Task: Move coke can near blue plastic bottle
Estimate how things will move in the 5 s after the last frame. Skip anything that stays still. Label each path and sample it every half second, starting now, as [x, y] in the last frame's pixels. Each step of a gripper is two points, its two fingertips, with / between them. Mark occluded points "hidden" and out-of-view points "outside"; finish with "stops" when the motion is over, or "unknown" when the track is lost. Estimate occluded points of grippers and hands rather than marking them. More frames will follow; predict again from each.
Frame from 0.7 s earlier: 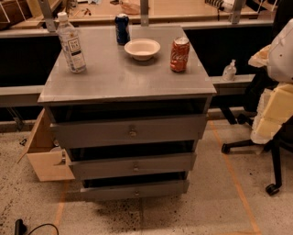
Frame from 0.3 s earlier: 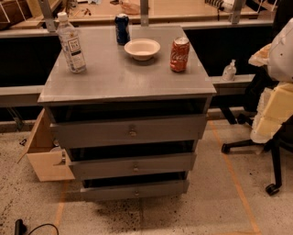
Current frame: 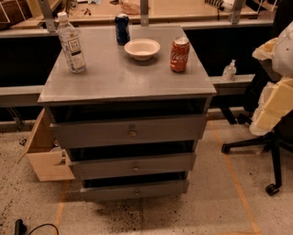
robot gripper: [255, 131]/[254, 55] [243, 118]/[255, 56] [228, 104]/[251, 55] [213, 92]/[244, 53] [206, 83]/[239, 48] [198, 83]/[232, 49] [187, 78]/[222, 49] [180, 73]/[213, 47] [171, 67]/[201, 44] [165, 61]/[186, 42] [165, 55]/[176, 41]

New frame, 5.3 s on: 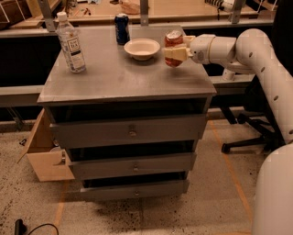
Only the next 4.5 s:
red coke can: [174, 49] [165, 46] [161, 47] [141, 51] [122, 55] [110, 53] [102, 54] [97, 56] [95, 61] [95, 61]
robot gripper: [164, 52]/[170, 41] [155, 49]/[162, 38] [151, 50]/[157, 39] [131, 54]/[138, 42] [111, 57]/[118, 45] [99, 55]/[107, 45] [92, 57]/[99, 46] [84, 61]/[95, 45] [76, 70]/[99, 41] [85, 71]/[112, 41]

